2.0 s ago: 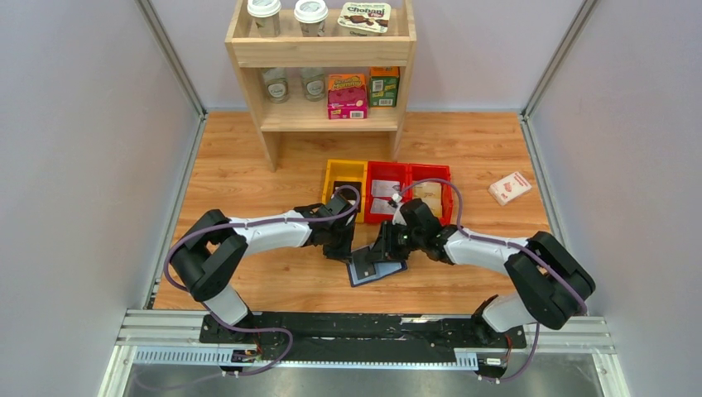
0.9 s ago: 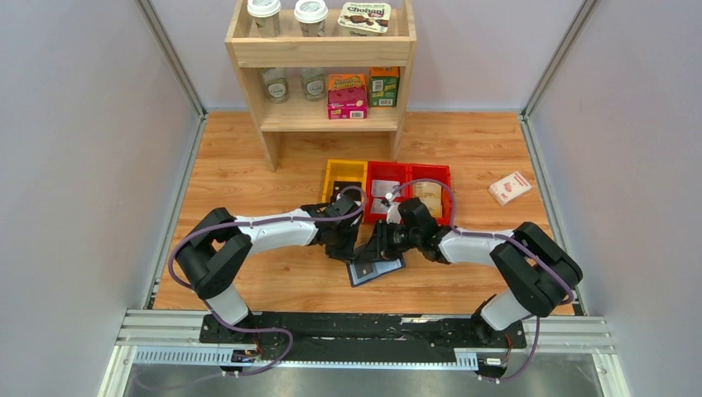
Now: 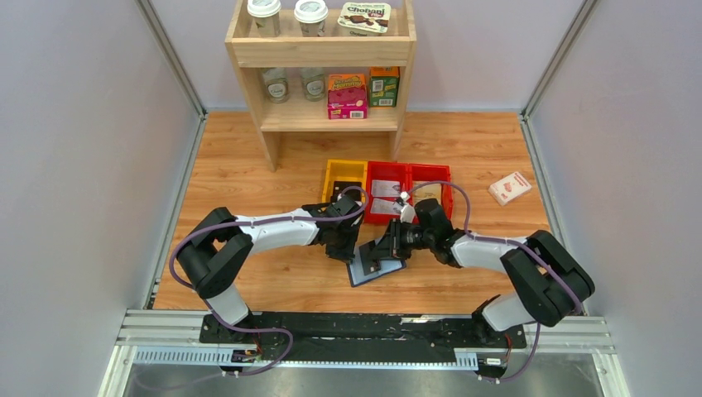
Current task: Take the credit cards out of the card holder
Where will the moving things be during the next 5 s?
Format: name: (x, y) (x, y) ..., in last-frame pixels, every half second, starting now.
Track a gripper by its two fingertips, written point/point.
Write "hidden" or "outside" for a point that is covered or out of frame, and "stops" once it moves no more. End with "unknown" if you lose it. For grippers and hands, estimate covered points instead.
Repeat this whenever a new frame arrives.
black card: (370, 258) (378, 254) (387, 240) (387, 222) (388, 207) (387, 201) (381, 205) (361, 200) (337, 191) (337, 194) (340, 197)
robot's left gripper: (350, 261)/(350, 261) (350, 261)/(350, 261) (334, 241)/(350, 244) (338, 218)/(354, 214) (363, 214)/(372, 207) (375, 212)/(378, 209) (377, 209)/(377, 209) (348, 196)/(348, 196) (339, 188)/(339, 188) (341, 198)/(341, 198) (337, 199)/(341, 200)
robot's right gripper: (368, 255)/(369, 255) (378, 252)/(378, 252) (389, 240)/(389, 240) (395, 217)/(395, 217) (389, 207)/(389, 207) (386, 202)/(386, 202) (386, 203)/(388, 204) (396, 210)/(416, 212) (411, 223)/(436, 221) stops

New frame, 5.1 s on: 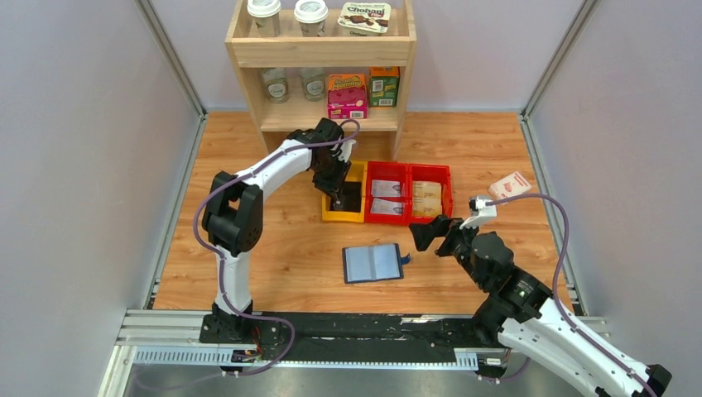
blue card holder: (373, 263) (373, 263) (373, 263) (373, 263) (375, 263) (377, 263) (380, 262) (391, 260) (396, 258) (405, 260) (409, 261)
gold card: hidden hidden hidden hidden hidden hidden (368, 262) (378, 256) (385, 257) (395, 260) (398, 261)
robot's left gripper: (334, 196)/(340, 198) (302, 169)/(323, 175) (248, 205)/(277, 207) (254, 224)/(282, 224) (286, 233)/(310, 233) (317, 243)/(340, 244) (327, 246)/(349, 248) (349, 246)/(367, 248) (384, 246)/(386, 247) (383, 257)/(385, 258) (383, 257)/(384, 258)
robot's right gripper: (411, 225)/(439, 224) (382, 236)/(410, 229) (351, 267)/(377, 253) (350, 279)/(374, 263) (359, 276)/(372, 268) (360, 274)/(373, 268) (372, 269)/(379, 268) (387, 263)/(387, 263) (396, 262)/(396, 262) (417, 264)/(422, 267) (416, 253)/(423, 256)

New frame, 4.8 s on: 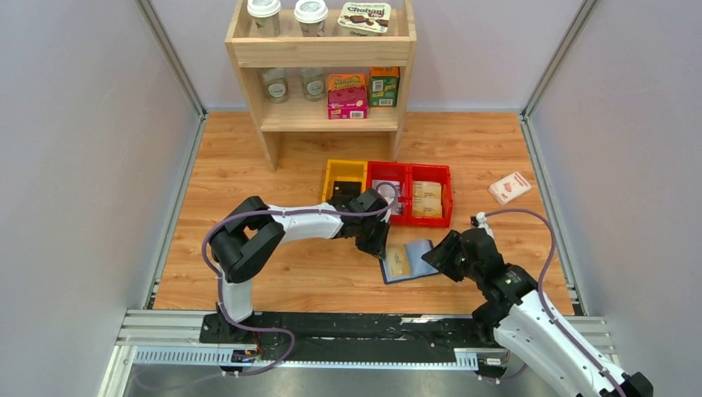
blue card holder: (409, 261) (408, 261) (399, 261) (391, 261) stops
gold card: (398, 261) (397, 262) (386, 261) (378, 260) stops
robot's left gripper: (383, 257)/(385, 258) (383, 257)/(384, 257) (368, 256)/(369, 256) (358, 248)/(361, 248) (367, 250)/(371, 251) stops
robot's right gripper: (423, 257)/(433, 264) (406, 252)/(413, 255) (391, 265)/(398, 267) (380, 254)/(387, 255) stops

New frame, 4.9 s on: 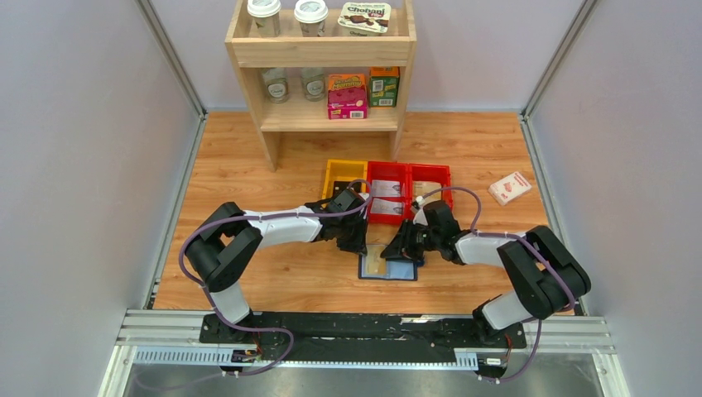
gold card: (376, 260) (376, 259) (377, 257) (378, 256) (389, 253) (402, 248) (416, 227) (423, 212) (428, 211) (414, 221) (402, 237)
robot's left gripper: (366, 254)/(366, 254) (365, 254)/(365, 254) (365, 254)/(365, 254) (365, 254)/(365, 254) (365, 254)/(365, 254) (364, 254)/(364, 254) (369, 224)/(382, 224) (395, 213)/(405, 211) (412, 214)/(412, 214) (404, 220)/(404, 220) (387, 235)/(387, 235)
robot's right gripper: (381, 254)/(384, 256) (380, 245)/(380, 245) (375, 251)/(378, 252) (378, 247)/(379, 248) (388, 247)/(388, 247) (405, 243)/(405, 243) (424, 222)/(424, 222) (428, 210)/(428, 210) (429, 209)/(429, 209) (423, 211)/(431, 214) (409, 229)/(420, 222)

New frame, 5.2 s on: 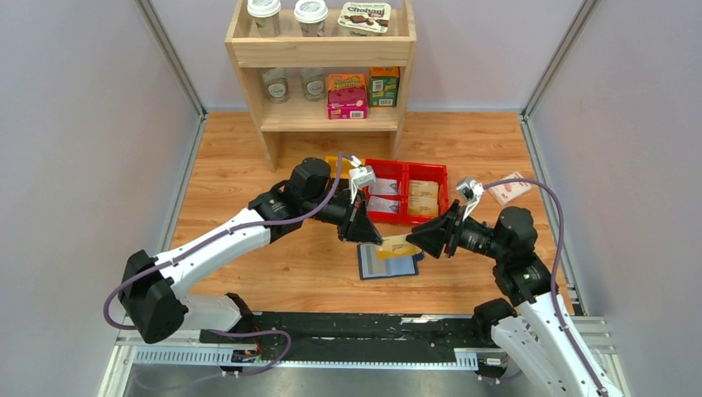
gold card: (397, 247) (396, 248) (415, 212) (423, 197) stops
robot's left gripper: (382, 241)/(382, 241) (382, 239)/(382, 239) (314, 188)/(335, 196) (252, 198)/(284, 201) (245, 197)/(278, 199) (245, 197)/(278, 199) (243, 197)/(276, 198) (244, 198)/(277, 199) (244, 198)/(277, 199) (246, 198)/(279, 200) (296, 214)/(321, 219)
robot's right gripper: (407, 236)/(411, 229) (404, 237)/(404, 237) (416, 210)/(416, 210) (440, 185)/(440, 185) (422, 193)/(423, 194) (428, 183)/(440, 185) (375, 240)/(399, 232) (367, 270)/(391, 260) (365, 271)/(389, 261) (370, 269)/(388, 263) (373, 271)/(379, 269)

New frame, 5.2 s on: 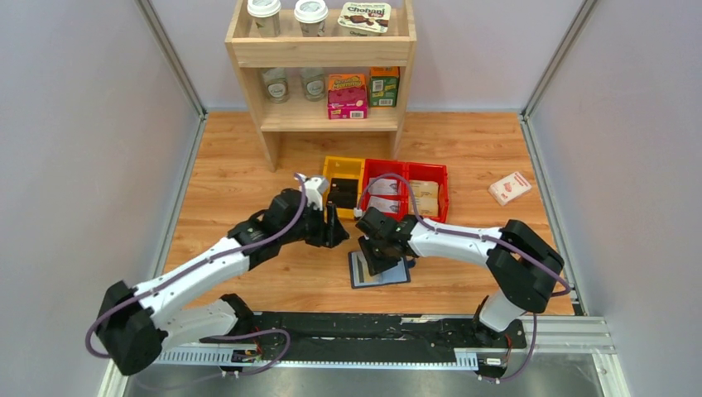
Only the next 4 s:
robot's left gripper: (333, 231)/(348, 234) (360, 251)/(360, 251) (366, 255)/(366, 255) (367, 255)/(367, 255) (367, 255)/(367, 255) (366, 255)/(366, 255) (362, 250)/(362, 250) (360, 262)/(360, 262) (359, 264)/(359, 264)
robot's right gripper: (372, 272)/(377, 270) (376, 269)/(382, 268) (377, 264)/(384, 262) (407, 254)/(420, 254) (381, 241)/(390, 241) (401, 256)/(408, 259) (388, 244)/(394, 246) (378, 255)/(384, 257) (373, 257)/(378, 260)

